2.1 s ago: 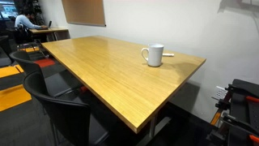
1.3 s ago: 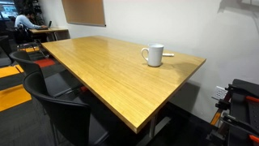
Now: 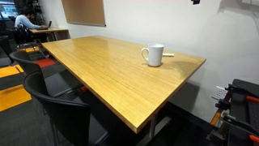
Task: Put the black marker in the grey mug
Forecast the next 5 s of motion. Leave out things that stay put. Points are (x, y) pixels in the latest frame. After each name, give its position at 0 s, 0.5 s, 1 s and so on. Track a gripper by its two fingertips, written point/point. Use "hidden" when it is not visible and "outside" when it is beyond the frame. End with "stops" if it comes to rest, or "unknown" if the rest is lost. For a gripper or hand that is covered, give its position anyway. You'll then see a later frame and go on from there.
gripper: (195, 4)/(194, 1) (192, 8)/(192, 8) (190, 14)/(192, 15) (186, 18)/(190, 20) (187, 20)/(189, 22) (185, 26)/(188, 28) (183, 31)/(187, 34) (183, 32)/(187, 34) (178, 34)/(181, 37) (174, 38)/(176, 40) (172, 41)/(174, 44)

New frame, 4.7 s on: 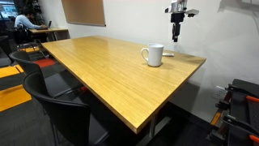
white marker with black cap: (166, 55) (166, 55) (166, 55) (166, 55) (166, 55) (166, 55) (166, 55) (165, 54) (165, 51) (165, 45) (166, 40)
gripper: (174, 40)/(176, 42) (171, 43)/(172, 46) (169, 46)/(170, 50) (169, 49)/(170, 53) (169, 52)/(170, 56) (169, 53)/(170, 57) (169, 55)/(169, 57) (168, 55)/(169, 56) (167, 51)/(168, 52) (168, 46)/(168, 46) (169, 41)/(169, 42)

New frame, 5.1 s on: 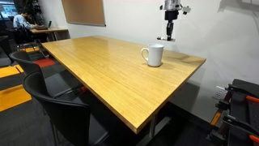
white marker with black cap: (166, 39) (167, 33) (163, 29) (159, 26) (157, 26) (152, 25) (153, 21) (155, 20) (156, 21) stops
gripper: (169, 40)/(169, 41) (170, 34)/(169, 35) (167, 28)/(166, 29) (163, 28)/(161, 28) (160, 28)/(159, 28) (155, 27)/(153, 27) (156, 23)/(153, 24) (157, 21)/(154, 22) (157, 22)/(154, 23) stops

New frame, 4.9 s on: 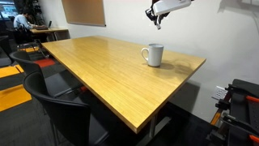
white marker with black cap: (157, 22) (156, 25) (157, 28) (157, 33) (155, 36) (154, 46) (154, 54) stops
gripper: (158, 23)/(155, 24) (156, 26)/(153, 27) (159, 29)/(155, 30) (160, 34)/(156, 35) (157, 38)/(154, 38) (158, 38)/(149, 39) (160, 34)/(145, 35) (158, 26)/(142, 26) (153, 32)/(138, 31) (151, 34)/(136, 34) (156, 17)/(142, 14)

